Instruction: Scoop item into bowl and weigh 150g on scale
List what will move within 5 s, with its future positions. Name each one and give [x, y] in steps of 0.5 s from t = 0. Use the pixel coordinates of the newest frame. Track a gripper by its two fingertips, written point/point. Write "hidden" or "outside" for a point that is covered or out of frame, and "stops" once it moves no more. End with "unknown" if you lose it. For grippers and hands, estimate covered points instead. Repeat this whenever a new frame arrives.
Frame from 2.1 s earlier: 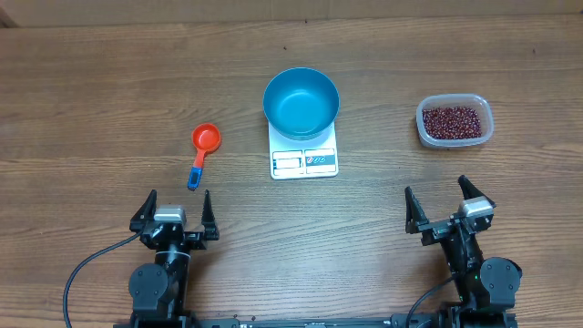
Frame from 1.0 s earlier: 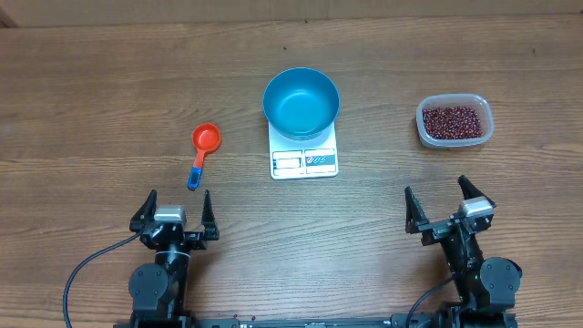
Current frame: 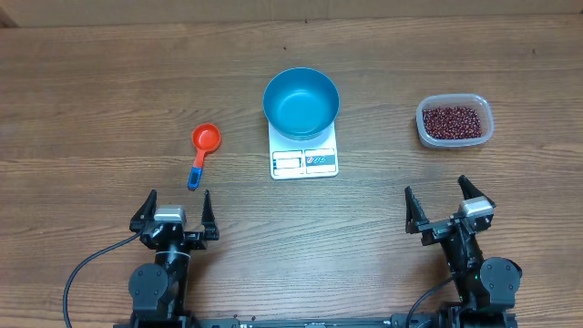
robot's left gripper: [157, 192]/[207, 193] [158, 192]/[208, 193] [154, 192]/[206, 194] [141, 178]/[197, 181] [145, 134]/[200, 137] [154, 107]/[203, 110] [168, 126]/[211, 129] [166, 138]/[206, 140] [166, 136]/[206, 137] [168, 140]/[207, 142] [171, 148]/[210, 149]

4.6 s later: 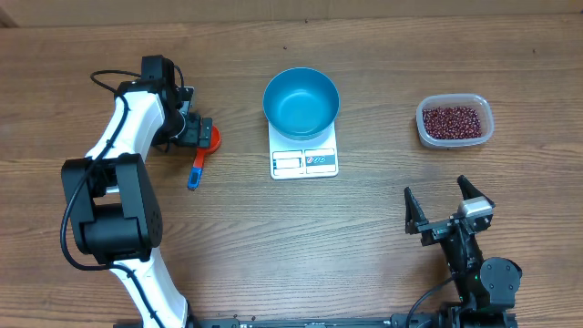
red measuring scoop with blue handle: [203, 152] [204, 153] [204, 154] [194, 152] [189, 151] [184, 143] [170, 123] [168, 129] [190, 143] [223, 156] [249, 162]
robot's left gripper: [168, 141]/[207, 142] [171, 148]/[210, 149] [171, 148]/[210, 149] [188, 147]/[193, 148] [190, 146]/[191, 146] [189, 148]/[190, 148] [167, 113]/[167, 113] [158, 133]/[158, 133] [184, 142]/[184, 141] [208, 150]/[208, 150] [256, 164]/[256, 163]

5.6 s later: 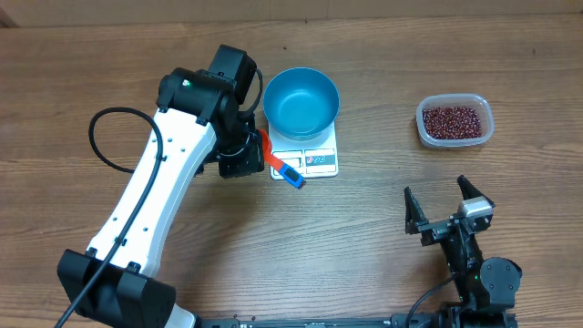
red measuring scoop with blue handle: [273, 158] [272, 159] [271, 157] [276, 142] [280, 128] [283, 124] [288, 123] [296, 121] [302, 122] [305, 121] [310, 117]
robot's left gripper: [258, 164]/[258, 164] [255, 166]/[255, 165] [255, 166]/[255, 165] [261, 148]/[261, 148] [267, 129]/[267, 128] [271, 130]/[271, 129] [278, 129]/[278, 129] [283, 127]/[283, 127] [290, 129]/[290, 129] [296, 124]/[296, 123] [299, 117]/[299, 116]
robot's right gripper: [409, 189]/[457, 177] [391, 201]/[434, 177] [394, 197]/[433, 170] [372, 189]/[387, 142] [383, 138]/[380, 141] [333, 144]/[337, 150] [305, 144]/[315, 144] [304, 145]/[310, 145] [305, 145]/[310, 145] [311, 137]/[315, 138] [315, 129]/[319, 130]

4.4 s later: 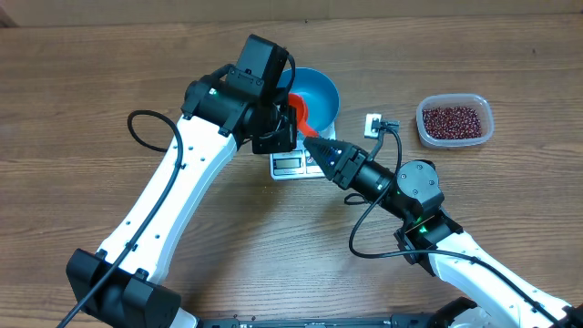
red measuring scoop with blue handle: [303, 122] [309, 118] [315, 114] [320, 111] [320, 110] [320, 108] [340, 116] [381, 122] [411, 135] [419, 140] [419, 140]
robot's left gripper: [294, 128]/[294, 127] [298, 119]/[298, 118] [301, 113]/[301, 113] [311, 117]/[311, 117] [310, 119]/[310, 118] [310, 134]/[309, 104] [301, 144]/[317, 94] [275, 131]/[316, 115] [276, 131]/[276, 131] [308, 148]/[308, 148] [309, 162]/[310, 162]
robot's right gripper: [308, 140]/[313, 141] [315, 129]/[319, 131] [315, 129]/[319, 130] [319, 127]/[320, 127] [321, 124]/[323, 124] [325, 122]/[325, 122] [337, 125]/[337, 125] [398, 127]/[398, 127] [411, 145]/[411, 145] [418, 148]/[418, 148] [419, 148]/[419, 148]

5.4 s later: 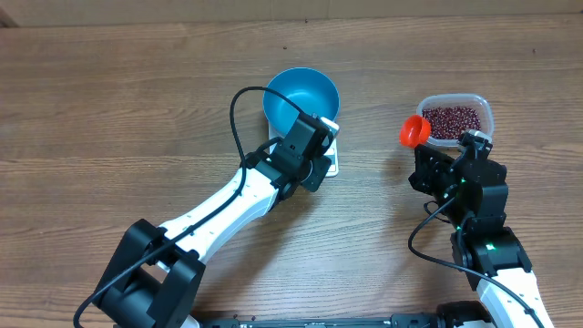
robot's left gripper: [313, 158]/[313, 158] [314, 161]/[315, 161] [311, 160]/[311, 160] [309, 159]/[309, 159] [309, 158]/[310, 158] [310, 158]/[310, 158] [310, 158]/[310, 158] [310, 158]/[310, 158] [310, 158]/[310, 158] [320, 170]/[320, 170] [259, 145]/[303, 169]

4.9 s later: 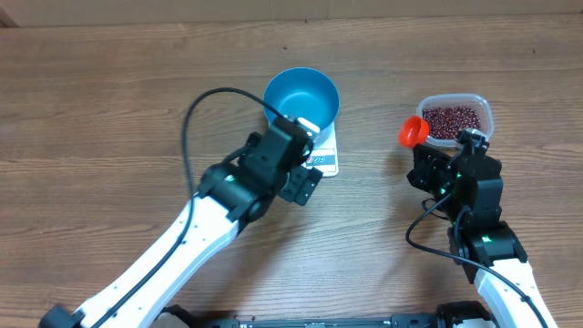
red measuring scoop with blue handle: [418, 143] [418, 143] [417, 146] [416, 150] [431, 141] [466, 115] [484, 100] [474, 108] [467, 114] [462, 118] [460, 118]
robot's left gripper: [266, 148]/[308, 172] [238, 135]/[288, 156] [231, 130]/[280, 148] stops
robot's right gripper: [418, 149]/[418, 149] [418, 149]/[418, 149] [418, 148]/[418, 148] [418, 148]/[418, 148] [427, 145]/[427, 145] [464, 113]/[464, 113] [476, 115]/[476, 115] [471, 116]/[471, 116] [469, 121]/[469, 121] [463, 128]/[463, 128] [457, 130]/[457, 130]

